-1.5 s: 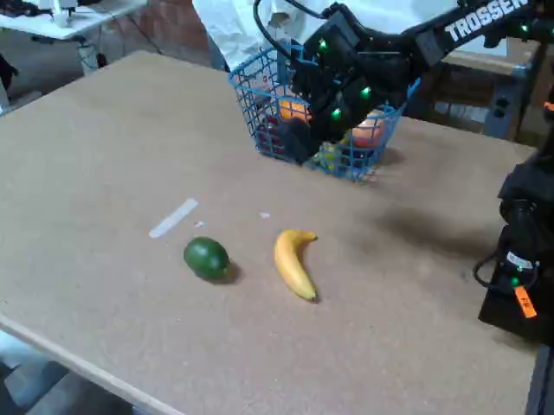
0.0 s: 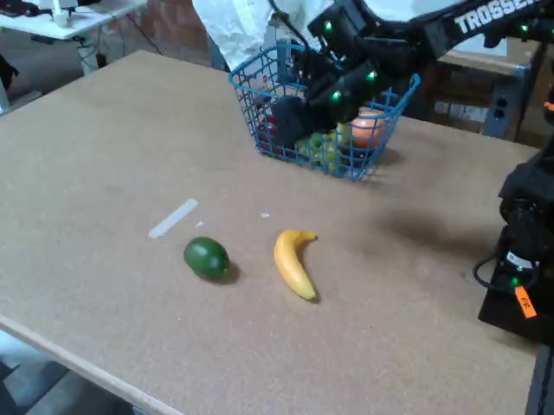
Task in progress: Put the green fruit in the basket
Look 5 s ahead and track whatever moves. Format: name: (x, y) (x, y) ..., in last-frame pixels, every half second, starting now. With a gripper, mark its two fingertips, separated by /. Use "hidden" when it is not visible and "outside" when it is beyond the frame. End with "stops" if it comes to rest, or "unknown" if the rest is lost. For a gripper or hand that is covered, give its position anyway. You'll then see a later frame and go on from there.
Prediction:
gripper: (274, 140)/(283, 137) (252, 111)/(261, 109) (233, 158)/(242, 153) (244, 219)/(257, 211) (223, 233)/(246, 215) (220, 248)/(247, 222) (212, 264)/(237, 237) (197, 260)/(223, 232) (202, 269)/(226, 241) (194, 269)/(219, 241) (195, 272)/(220, 243)

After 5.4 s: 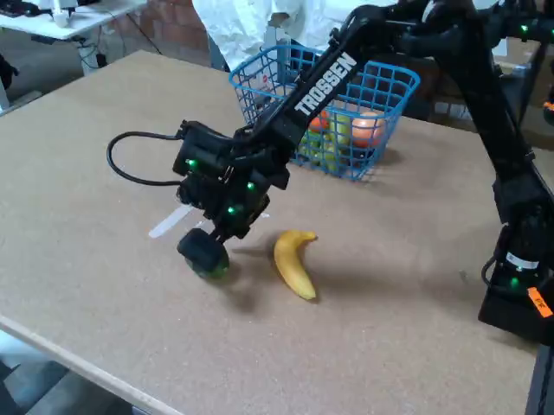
green lime: (207, 258) (208, 258) (206, 248) (205, 236) (209, 197) (238, 123) (273, 82) (287, 77) (302, 71) (315, 81) (328, 102)
gripper: (196, 270)/(221, 241) (196, 269)/(218, 242) (201, 263)/(213, 249) (199, 261)/(212, 247) (193, 213)/(207, 200) (224, 118)/(241, 108) (276, 65)/(294, 59) (317, 38)/(335, 36) (302, 63)/(319, 61) (308, 70)/(326, 67) (304, 69)/(337, 64)

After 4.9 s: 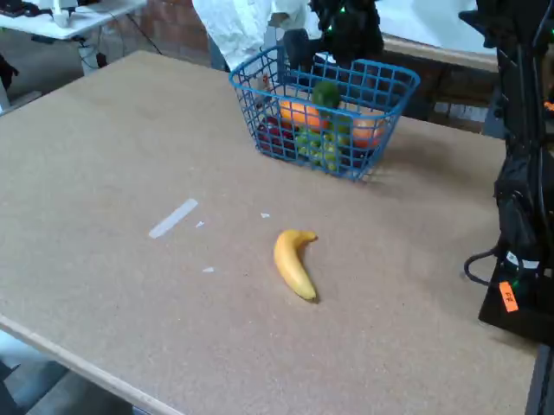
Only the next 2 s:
green lime: (325, 97) (338, 123) (350, 150) (355, 161) (355, 161)
gripper: (306, 69)/(335, 65) (298, 69)/(333, 65) (289, 55)/(324, 48) (321, 44)/(356, 35) (328, 47)/(362, 39)

